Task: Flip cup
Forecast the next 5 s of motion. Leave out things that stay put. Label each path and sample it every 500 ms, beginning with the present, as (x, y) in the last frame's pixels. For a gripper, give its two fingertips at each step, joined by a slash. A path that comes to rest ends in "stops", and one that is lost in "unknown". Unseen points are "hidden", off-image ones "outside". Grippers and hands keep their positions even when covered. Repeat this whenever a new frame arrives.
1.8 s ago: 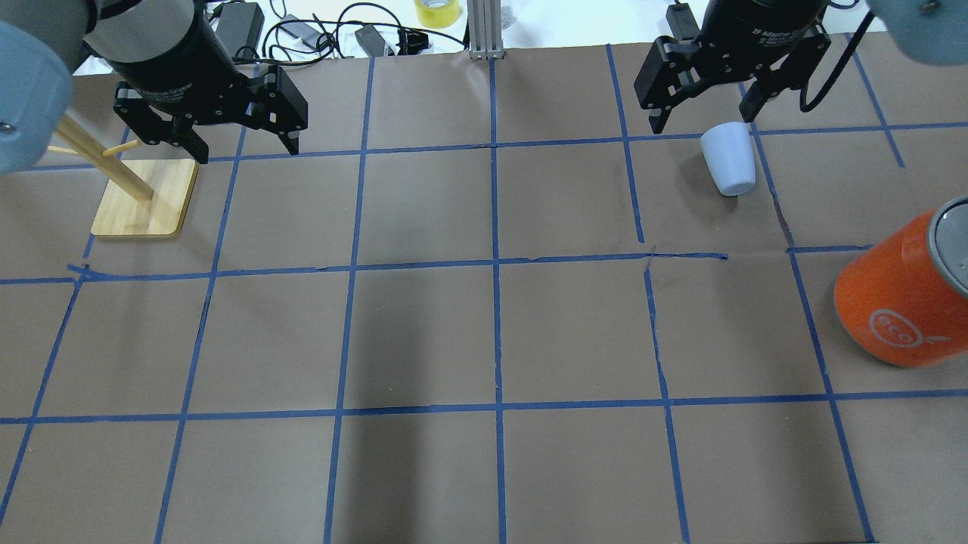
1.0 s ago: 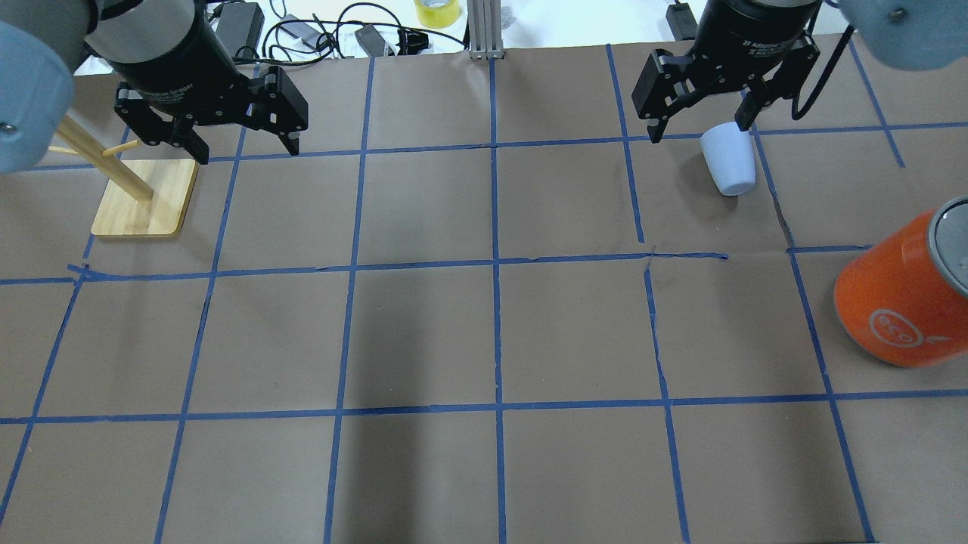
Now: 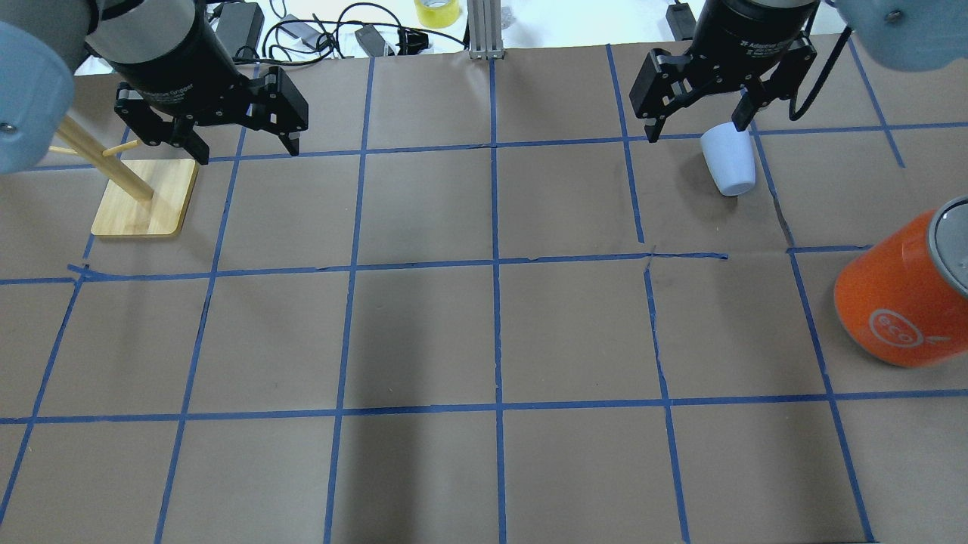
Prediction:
pale blue cup: (729, 159) (729, 159) (729, 159) (729, 159) (729, 159) (728, 159) (713, 147) (652, 142) (545, 165) (477, 183) (472, 211)
robot's right gripper: (653, 135)/(734, 125) (657, 132)/(737, 122) (688, 104)/(763, 100) (710, 114)/(771, 111) (709, 146)/(761, 142) (706, 163)/(753, 159) (707, 155)/(749, 152) (630, 141)/(669, 130) (516, 178)/(547, 150) (476, 208)/(491, 168) (477, 229)/(475, 187)

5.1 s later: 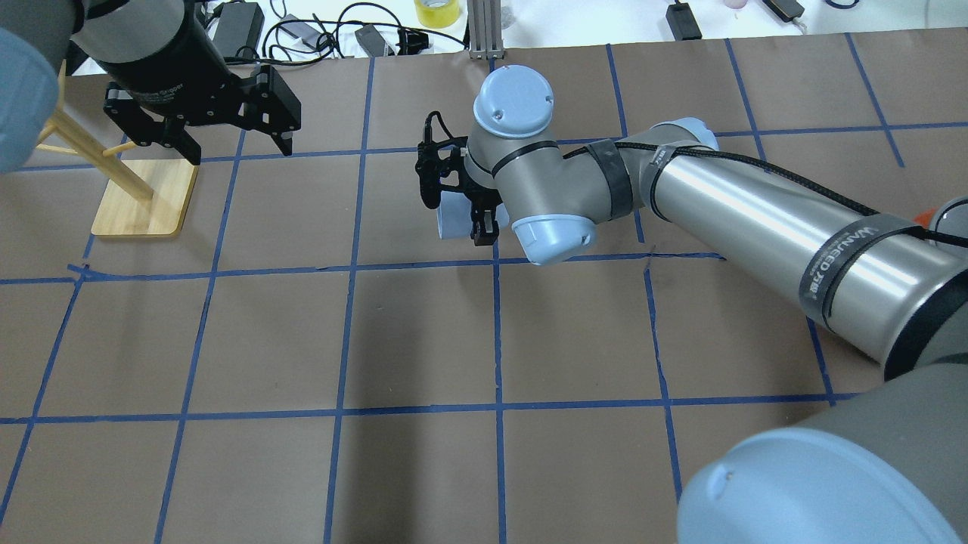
pale blue cup: (472, 216) (467, 235) (466, 245) stops
robot's left gripper: (202, 158)/(285, 148) (203, 158)/(285, 149) (204, 159)/(286, 150) (204, 160)/(286, 150) (219, 163)/(297, 148) (252, 213)/(315, 188) (330, 237)/(374, 206) (362, 246)/(398, 214) (384, 230)/(414, 198) (411, 229)/(435, 195) (433, 239)/(455, 206)
robot's right gripper: (477, 233)/(474, 191) (472, 252)/(467, 212) (473, 262)/(468, 217) (475, 246)/(470, 194) (511, 237)/(512, 176) (584, 215)/(603, 148) (622, 200)/(663, 139) (618, 186)/(687, 148) (604, 176)/(682, 158) (633, 160)/(716, 151) (641, 145)/(726, 143)

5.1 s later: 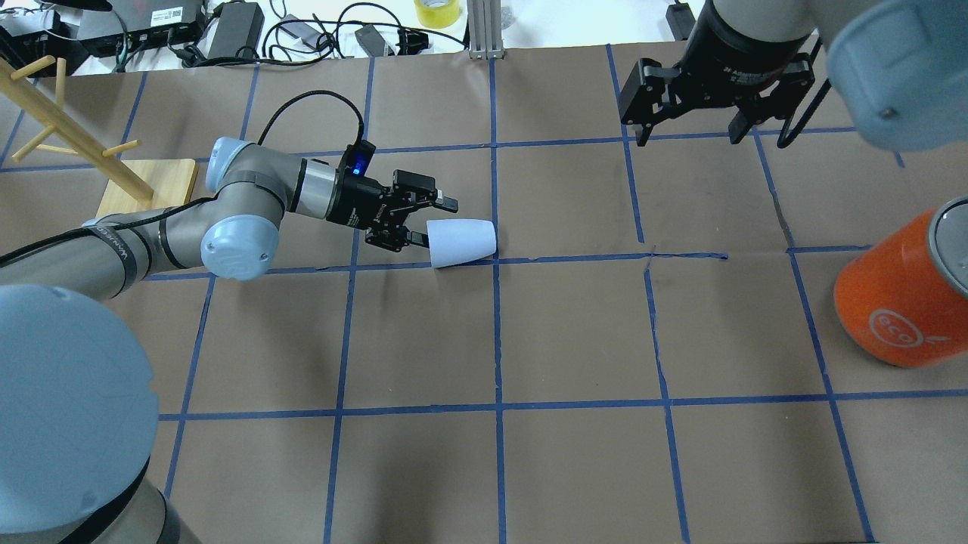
pale blue cup: (461, 242) (464, 239) (469, 234) (456, 219) (395, 195) (313, 191) (277, 180) stops
robot's left gripper: (435, 240)/(456, 207) (445, 237)/(462, 208) (458, 220)/(460, 218) (455, 207)/(456, 205) (396, 180)/(397, 179) (320, 183)/(322, 183) (286, 171)/(288, 172) (278, 169)/(280, 170) (279, 180)/(281, 181) (267, 172)/(291, 181) (243, 148)/(298, 160)
robot's right gripper: (643, 134)/(729, 133) (645, 98)/(730, 97) (642, 108)/(725, 106) stops

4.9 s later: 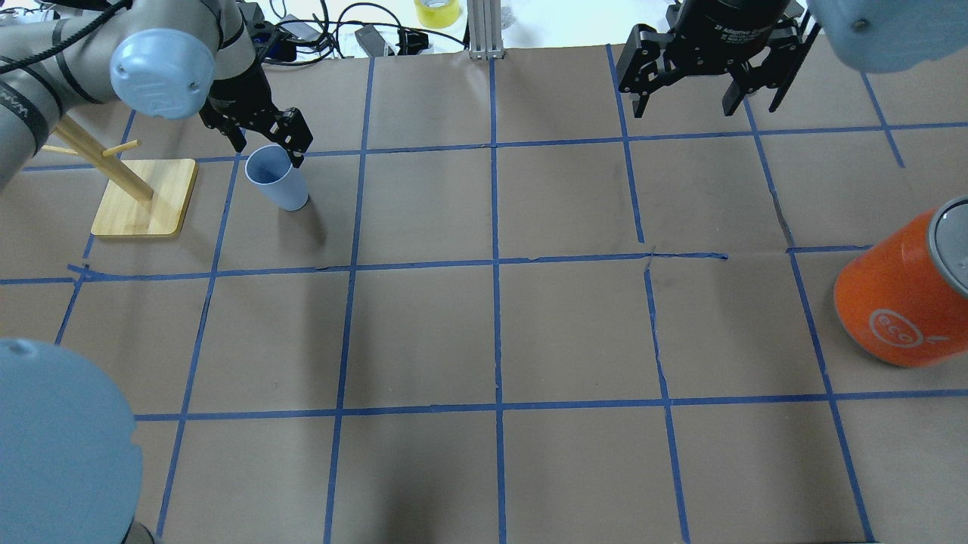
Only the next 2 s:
robot's left gripper: (243, 149)/(296, 162) (220, 140)/(290, 145) (173, 136)/(257, 139) (163, 152)/(248, 154) (160, 152)/(246, 154)

